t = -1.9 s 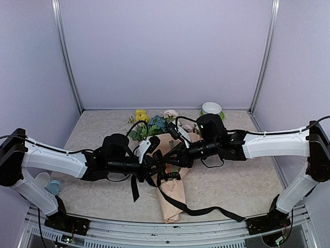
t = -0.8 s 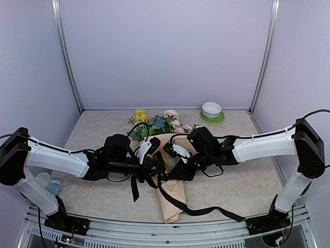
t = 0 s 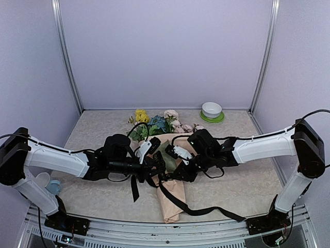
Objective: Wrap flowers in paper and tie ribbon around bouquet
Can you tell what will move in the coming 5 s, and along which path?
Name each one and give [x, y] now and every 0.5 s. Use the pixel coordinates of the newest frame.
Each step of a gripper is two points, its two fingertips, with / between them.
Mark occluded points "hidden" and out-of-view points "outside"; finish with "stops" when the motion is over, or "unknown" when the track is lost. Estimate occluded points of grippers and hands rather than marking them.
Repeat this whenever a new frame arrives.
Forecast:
robot's left gripper: [165, 169]/[165, 169] [164, 168]/[164, 168] [162, 166]/[162, 166] [161, 168]/[161, 168] [161, 169]/[161, 169] [161, 169]/[161, 169] [153, 165]/[159, 168] [147, 160]/[154, 169] [161, 192]/[163, 202] [162, 187]/[162, 187] [172, 184]/[172, 184]
robot's right gripper: [172, 177]/[175, 173] [175, 174]/[175, 174] [174, 177]/[174, 177] [175, 180]/[175, 180] [170, 173]/[173, 169] [170, 177]/[170, 177] [173, 185]/[173, 185] [173, 183]/[173, 183] stops

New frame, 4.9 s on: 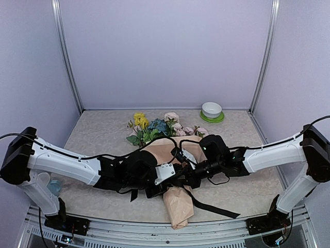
robot's left gripper: [170, 183]/[170, 183] [169, 180]/[170, 181] [169, 179]/[171, 181] [169, 179]/[171, 181] [167, 180]/[169, 182] [166, 181]/[168, 184] [166, 181]/[168, 184] [166, 180]/[168, 183] [165, 179]/[168, 183] [165, 179]/[167, 183] [160, 173]/[164, 180]
robot's right gripper: [172, 181]/[172, 181] [173, 181]/[174, 179] [175, 176]/[176, 174] [174, 173]/[175, 171] [172, 171]/[173, 170] [174, 163]/[175, 163] [173, 173]/[174, 172] [168, 177]/[168, 177] [169, 181]/[170, 180] [169, 183]/[169, 183] [169, 179]/[169, 178]

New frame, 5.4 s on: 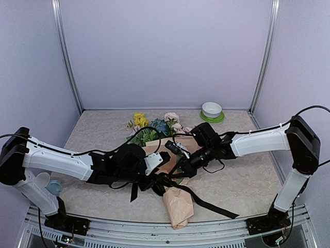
robot's left gripper: [158, 171]/[163, 179] [160, 176]/[164, 183] [162, 178]/[165, 183] [161, 178]/[163, 181] [161, 179]/[163, 182] [160, 174]/[162, 178] [162, 178]/[163, 180] [163, 177]/[164, 179] [162, 176]/[163, 178] [160, 173]/[164, 180] [156, 165]/[162, 177]
robot's right gripper: [169, 177]/[169, 177] [170, 175]/[170, 175] [165, 181]/[166, 179] [164, 182]/[165, 181] [165, 183]/[165, 183] [165, 178]/[165, 178] [163, 181]/[165, 178] [163, 181]/[165, 178] [165, 179]/[165, 179] [165, 179]/[166, 179] [166, 176]/[166, 176]

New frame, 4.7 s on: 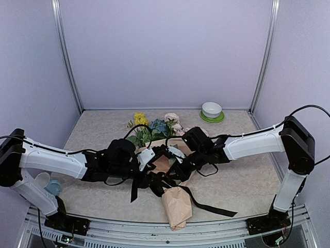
paper-wrapped flower bouquet: [169, 162] [169, 162] [169, 162] [169, 162] [169, 162] [169, 162] [169, 162] [168, 159] [168, 156] [166, 156] [164, 156]
black ribbon: [176, 190] [176, 190] [175, 189] [175, 189] [175, 189] [175, 189] [173, 187] [173, 185] [173, 183] [169, 182] [166, 181]
robot's left gripper: [156, 168]/[162, 178] [158, 169]/[163, 178] [157, 167]/[163, 178] [145, 172]/[152, 182] [150, 181]/[157, 195] [155, 183]/[157, 186] [152, 184]/[152, 184] [142, 184]/[142, 184] [140, 183]/[140, 183] [135, 184]/[135, 184] [135, 184]/[135, 184]
robot's right gripper: [166, 178]/[166, 178] [167, 174]/[167, 174] [177, 172]/[177, 172] [180, 170]/[180, 170] [180, 169]/[180, 169] [180, 170]/[180, 170] [194, 170]/[195, 170] [210, 180]/[211, 180] [219, 179]/[219, 179] [226, 178]/[226, 178] [192, 183]/[203, 178]

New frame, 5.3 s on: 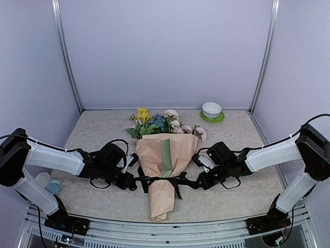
robot's right gripper: [196, 184]/[196, 184] [208, 182]/[208, 182] [203, 182]/[210, 181] [165, 184]/[175, 175] [166, 187]/[171, 182] [170, 184]/[170, 184] [172, 180]/[172, 179] [172, 177]/[173, 176] [166, 188]/[176, 176] [173, 178]/[173, 178] [168, 185]/[169, 184]

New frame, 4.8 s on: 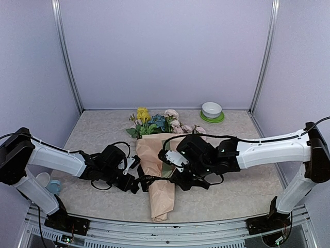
black ribbon: [168, 181] [161, 182] [163, 187] [163, 189] [162, 189] [162, 189] [162, 189] [161, 189] [162, 187] [164, 187] [167, 186]
robot's left gripper: [137, 186]/[137, 186] [137, 186]/[137, 186] [137, 186]/[137, 186] [137, 186]/[137, 186] [137, 186]/[137, 186] [136, 186]/[136, 186] [136, 186]/[136, 186] [134, 179]/[134, 179] [132, 182]/[132, 182] [134, 183]/[134, 183] [141, 185]/[141, 185]
robot's right gripper: [171, 180]/[171, 180] [170, 187]/[170, 187] [187, 171]/[199, 161] [182, 175]/[193, 171] [175, 178]/[179, 175] [175, 184]/[180, 180] [172, 187]/[177, 184] [182, 183]/[183, 183] [191, 187]/[191, 187] [194, 186]/[194, 186] [199, 187]/[199, 187]

